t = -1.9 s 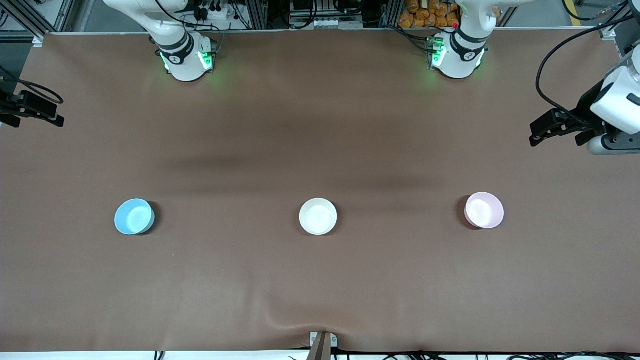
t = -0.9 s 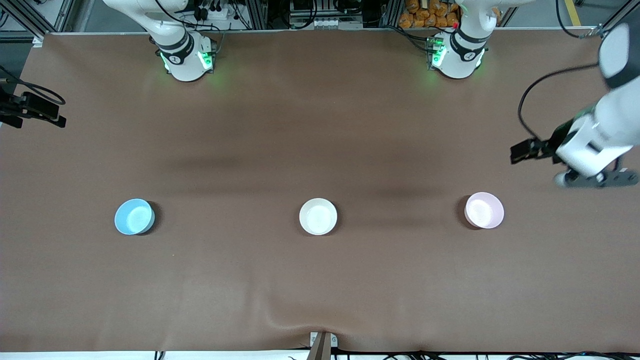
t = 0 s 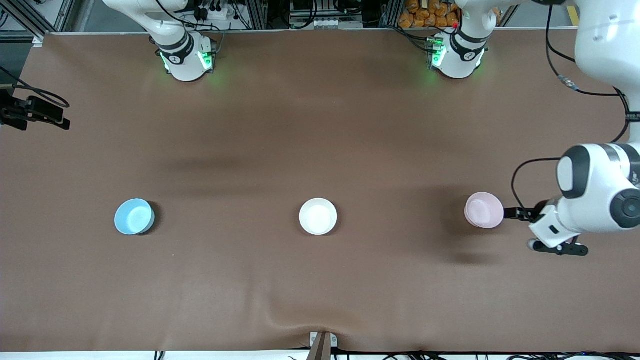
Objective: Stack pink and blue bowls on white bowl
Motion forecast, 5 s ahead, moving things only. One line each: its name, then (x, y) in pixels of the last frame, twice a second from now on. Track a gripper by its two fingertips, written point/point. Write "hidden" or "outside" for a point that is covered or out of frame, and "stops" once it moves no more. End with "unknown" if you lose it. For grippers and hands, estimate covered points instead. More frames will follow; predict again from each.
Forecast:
pink bowl: (484, 210) (484, 210) (484, 210) (484, 210) (475, 216) (459, 221) (411, 217) (366, 211) (332, 206) (324, 213) (320, 217)
robot's left gripper: (507, 216)/(537, 218) (500, 218)/(522, 220) (496, 218)/(511, 220) (493, 218)/(506, 220) (498, 219)/(498, 219) (480, 225)/(481, 225) (432, 222)/(433, 222) (383, 210)/(384, 210) (347, 203)/(348, 203) (340, 210)/(341, 210) (338, 215)/(339, 215)
robot's right gripper: (28, 127)/(68, 126) (31, 128)/(70, 127) (33, 129)/(72, 128) (45, 146)/(82, 143) (67, 164)/(103, 159) (75, 169)/(110, 163) (88, 185)/(123, 179) (104, 200)/(136, 194) (101, 205)/(130, 202) (99, 212)/(126, 210) (98, 221)/(124, 215)

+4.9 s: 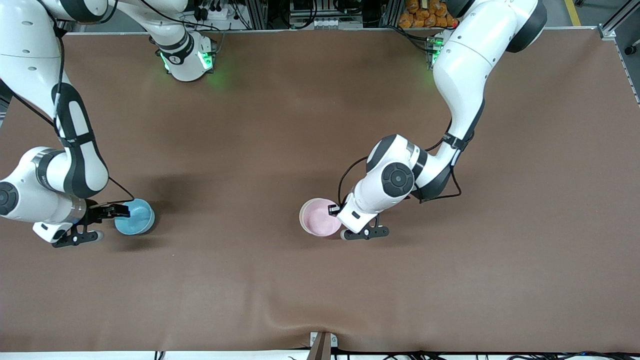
blue bowl: (134, 217) (134, 217) (134, 217) (133, 218) (137, 219) (159, 223) (211, 225) (274, 218) (302, 210) (307, 216) (317, 210)
robot's left gripper: (339, 214)/(339, 214) (335, 215)/(336, 215) (335, 214)/(336, 214) (335, 213)/(336, 213) (324, 212)/(342, 211) (340, 221)/(368, 218) (426, 231)/(460, 225) (491, 202)/(529, 195) (511, 162)/(548, 154) (509, 159)/(545, 151) (511, 156)/(547, 150)
robot's right gripper: (101, 219)/(127, 214) (99, 224)/(125, 218) (107, 224)/(127, 220) (118, 223)/(119, 222) (119, 225)/(120, 224) (137, 230)/(138, 230) (202, 238)/(203, 238) (256, 224)/(257, 224) (290, 208)/(291, 208) (288, 217)/(289, 217) (302, 206)/(303, 206)

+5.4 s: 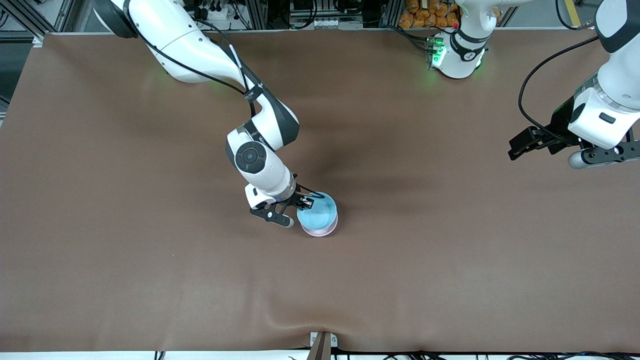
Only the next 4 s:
robot's left gripper: (512, 157)/(548, 151) (517, 155)/(555, 149) (530, 146)/(572, 145) (530, 148)/(571, 147) (530, 148)/(572, 147) (531, 144)/(572, 142) stops
robot's right gripper: (301, 207)/(302, 207) (301, 207)/(302, 207) (302, 209)/(303, 209) (294, 207)/(307, 212) (283, 207)/(307, 215) (215, 216)/(243, 219) (104, 190)/(136, 184) (48, 147)/(84, 139) (32, 130)/(72, 123)

